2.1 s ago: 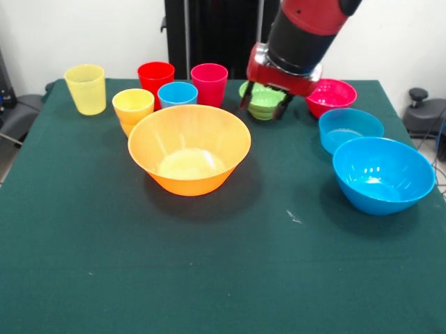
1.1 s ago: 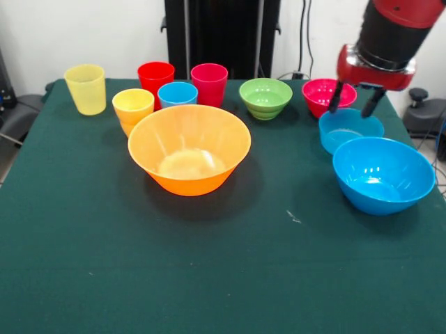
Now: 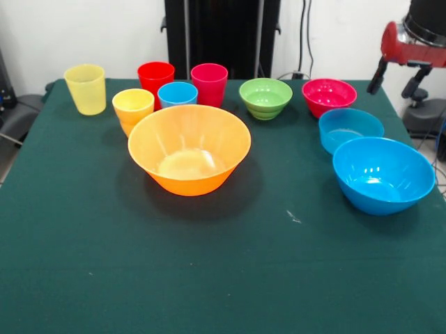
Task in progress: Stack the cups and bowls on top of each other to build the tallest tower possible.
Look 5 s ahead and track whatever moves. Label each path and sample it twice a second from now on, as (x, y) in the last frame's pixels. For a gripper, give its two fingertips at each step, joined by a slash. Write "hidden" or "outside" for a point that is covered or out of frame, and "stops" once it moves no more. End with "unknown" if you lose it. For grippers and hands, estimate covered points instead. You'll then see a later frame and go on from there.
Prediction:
gripper: (403, 98)/(378, 95) (378, 75)/(352, 71) (301, 55)/(275, 48) (224, 48)/(200, 39) (191, 56)/(167, 47) (189, 60)/(165, 52) (179, 63)/(156, 55) (168, 64)/(144, 56) (174, 67)/(150, 60) (176, 70)/(152, 63) (166, 72)/(143, 65)

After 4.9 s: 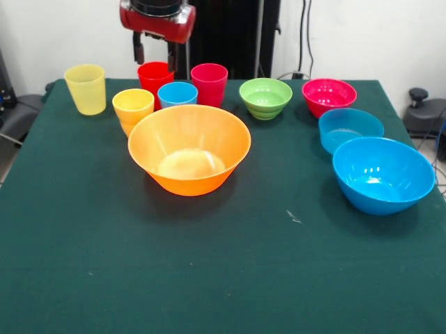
gripper: (169, 71)/(145, 65) (168, 69)/(145, 63) (176, 62)/(154, 58) (185, 57)/(163, 54) (200, 53)/(178, 51) (209, 50)/(188, 49) (215, 42)/(193, 41) (214, 41)/(193, 41) (219, 51)/(198, 52) (230, 61)/(210, 63) (232, 65)/(213, 67)

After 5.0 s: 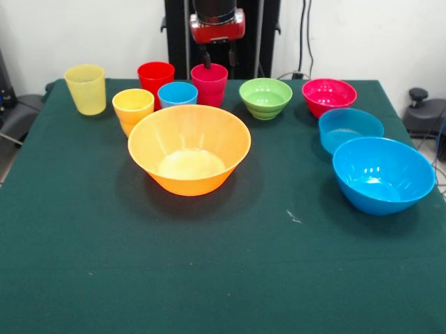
pink cup: (209, 86) (207, 84) (199, 83) (194, 83) (193, 84) (189, 87) (189, 90) (193, 91) (194, 90) (187, 90) (187, 90)
red cup: (157, 86) (157, 86) (156, 86) (153, 85) (152, 85) (146, 82) (134, 80) (125, 79) stops
gripper: (233, 65)/(214, 67) (225, 66)/(207, 68) (212, 67)/(193, 68) (201, 70)/(182, 70) (200, 70)/(181, 70) (197, 72)/(178, 71) (196, 75)/(177, 75) (201, 79)/(182, 79) (202, 78)/(182, 79) (197, 74)/(176, 73) (198, 69)/(176, 68)

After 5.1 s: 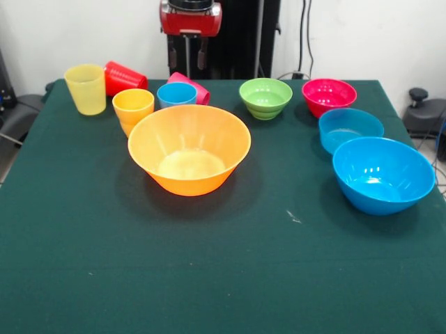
gripper: (201, 68)/(179, 67) (201, 65)/(180, 64) (201, 65)/(180, 64) (203, 68)/(181, 67) (204, 72)/(182, 71) (208, 75)/(186, 74) (210, 77)/(188, 77) (209, 79)/(187, 78) (214, 87)/(192, 87) (228, 99)/(207, 101) (232, 103)/(211, 105)

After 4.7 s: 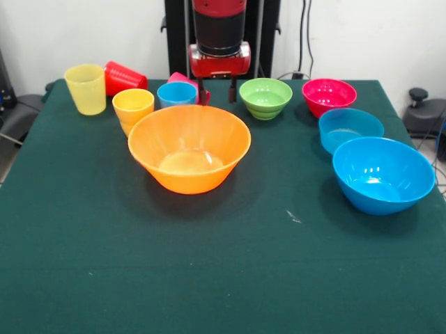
gripper: (231, 103)/(210, 104) (232, 103)/(211, 105) (230, 103)/(209, 104) (223, 97)/(201, 97) (217, 90)/(195, 89) (216, 89)/(194, 89) (210, 88)/(187, 87) (203, 83)/(181, 82) (204, 81)/(182, 80) (204, 81)/(182, 80) (209, 83)/(187, 83)

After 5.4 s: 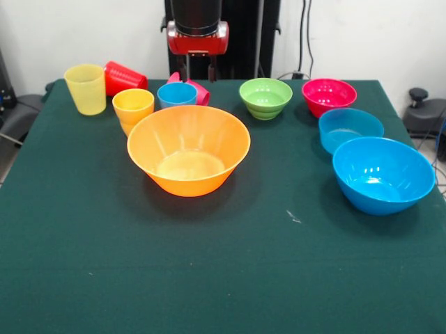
pink cup: (187, 90) (187, 90) (187, 90) (187, 90) (190, 89) (193, 86) stops
gripper: (212, 81)/(190, 81) (212, 81)/(191, 81) (211, 80)/(190, 80) (215, 81)/(194, 82) (220, 80)/(200, 81) (214, 78)/(194, 79) (202, 75)/(181, 75) (198, 71)/(176, 70) (197, 71)/(175, 70) (200, 73)/(179, 73) (205, 75)/(184, 75)

